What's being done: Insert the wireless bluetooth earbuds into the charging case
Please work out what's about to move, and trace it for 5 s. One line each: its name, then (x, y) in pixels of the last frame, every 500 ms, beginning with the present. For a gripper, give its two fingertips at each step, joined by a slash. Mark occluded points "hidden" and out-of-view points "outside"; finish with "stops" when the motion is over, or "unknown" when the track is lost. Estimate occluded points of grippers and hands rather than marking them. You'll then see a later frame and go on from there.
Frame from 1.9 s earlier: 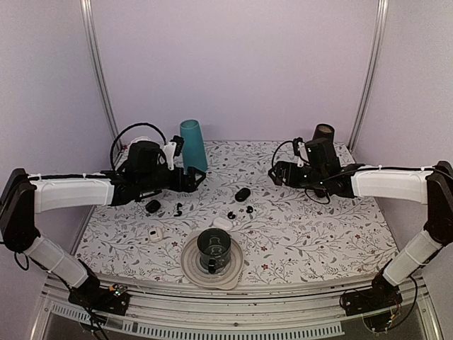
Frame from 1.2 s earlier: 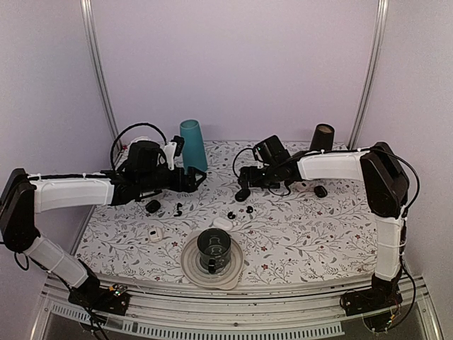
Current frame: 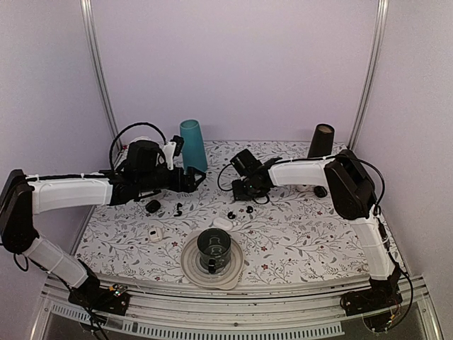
black oval charging case: (242, 194) (242, 195) (245, 189) (236, 180) (229, 173) (225, 171) (225, 165) (225, 157) (224, 151) stops
robot's left gripper: (184, 172)/(205, 176) (185, 173)/(206, 176) (196, 176)/(213, 175) (210, 179)/(221, 174) (217, 174)/(223, 169) (221, 176)/(226, 171) (224, 173)/(226, 171) (221, 156)/(222, 155) (218, 142)/(218, 144) (222, 147)/(222, 150) (224, 147)/(223, 149)
robot's right gripper: (235, 195)/(251, 193) (237, 195)/(246, 193) (243, 193)/(252, 190) (234, 182)/(243, 177) (225, 180)/(235, 172) (223, 179)/(232, 170) (222, 183)/(232, 172) (221, 182)/(242, 162) (226, 164)/(238, 152) (230, 152)/(237, 146) (231, 147)/(239, 143)

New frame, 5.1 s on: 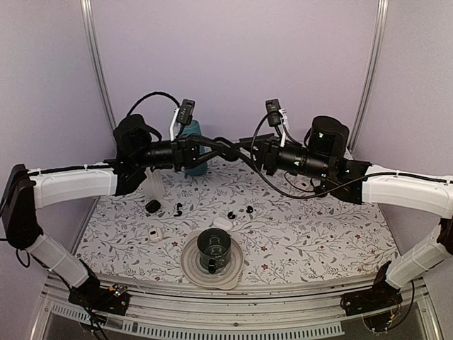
black oval charging case: (226, 149) (227, 153) (227, 152) (227, 152) (226, 151) (226, 151) (225, 154) (226, 155) (225, 152) (215, 147) (210, 143)
robot's left gripper: (224, 147)/(223, 150) (225, 150)/(223, 153) (225, 150)/(223, 152) (225, 150)/(224, 152) (226, 149)/(223, 153) (225, 150)/(224, 152) (223, 154)/(222, 156) (222, 157)/(220, 160) (221, 153)/(221, 155) (210, 148)/(211, 150) (205, 144)/(206, 146)
robot's right gripper: (232, 147)/(241, 143) (242, 141)/(251, 138) (241, 149)/(249, 142) (229, 159)/(232, 155) (229, 157)/(231, 155) (229, 157)/(230, 155) (230, 153)/(235, 149) (234, 146)/(241, 143) (236, 146)/(242, 143) (246, 145)/(258, 143) (255, 182)/(264, 181)

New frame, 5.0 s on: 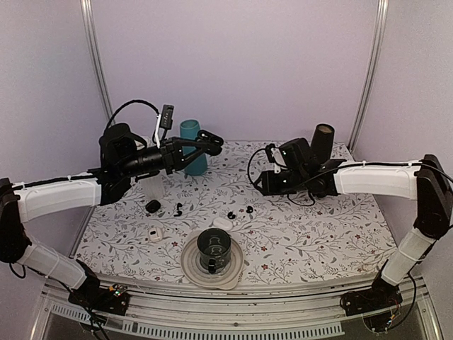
robot's right gripper: (255, 184)/(264, 184) (254, 206)/(261, 206) (251, 206)/(257, 206) (249, 202)/(258, 201) (246, 203)/(256, 200) (252, 204)/(260, 201) (262, 211)/(269, 210) (259, 208)/(266, 207) (254, 206)/(261, 204) stops

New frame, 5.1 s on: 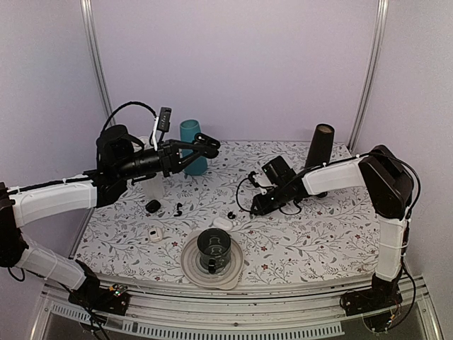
black oval charging case: (207, 145) (207, 145) (207, 146) (207, 146) (207, 146) (206, 146) (206, 150) (215, 167) (221, 172) (229, 177) (230, 178)
black earbud: (253, 212) (253, 215) (253, 215) (253, 215) (253, 215) (253, 208) (253, 194) (253, 166) (237, 164) (223, 164) hidden
robot's left gripper: (202, 147)/(203, 149) (202, 147)/(203, 149) (202, 148)/(203, 149) (201, 148)/(203, 149) (201, 147)/(203, 149) (201, 147)/(203, 149) (201, 151)/(202, 153) (210, 169)/(210, 171) (216, 173)/(215, 176) (224, 176)/(222, 180) (226, 176)/(224, 180)
robot's right gripper: (253, 210)/(258, 208) (251, 214)/(255, 212) (252, 215)/(257, 213) (251, 213)/(256, 211) (252, 212)/(254, 211) (252, 212)/(253, 211) (253, 191)/(253, 191) (256, 162)/(256, 162) (238, 159)/(238, 158) (229, 163)/(229, 163) (225, 166)/(225, 166)

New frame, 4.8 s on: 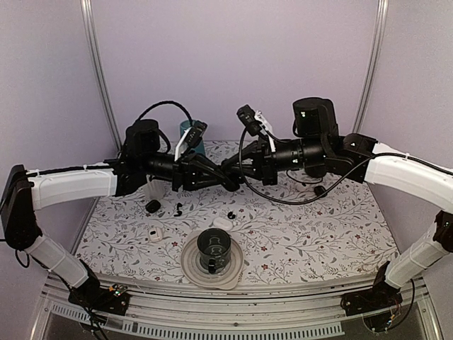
black oval charging case: (230, 178) (231, 178) (229, 173) (227, 170) (225, 165) (225, 164) (224, 164) (221, 163) (219, 161) (208, 151) (198, 141)
robot's left gripper: (226, 177)/(223, 180) (226, 176)/(224, 180) (226, 172)/(224, 176) (223, 169)/(221, 173) (220, 164)/(219, 168) (220, 164)/(219, 168) (219, 163)/(218, 168) (218, 163)/(217, 167) (217, 161)/(217, 165) (206, 153)/(206, 157) (194, 142)/(195, 145)
robot's right gripper: (225, 167)/(226, 166) (225, 164)/(226, 163) (224, 164)/(225, 164) (219, 164)/(221, 160) (220, 160)/(224, 154) (224, 150)/(225, 149) (220, 158)/(221, 158) (215, 162)/(215, 161) (217, 161)/(217, 160) (237, 154)/(240, 150) (239, 176)/(247, 171)

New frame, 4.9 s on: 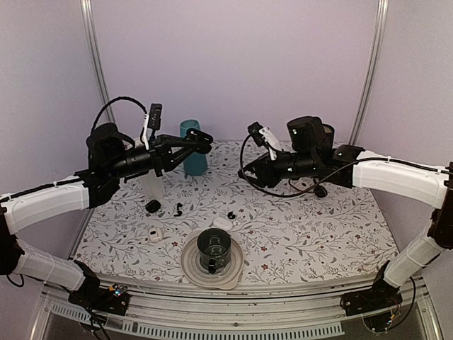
black earbud: (231, 215) (231, 215) (231, 215) (231, 215) hidden hidden hidden hidden (268, 220) stops
robot's right gripper: (239, 174)/(247, 169) (232, 200)/(241, 196) (228, 209)/(237, 205) (227, 212)/(236, 207) (228, 216)/(235, 212) (246, 213)/(250, 211) (265, 219)/(273, 215) (263, 214)/(273, 210) (261, 215)/(268, 212) stops

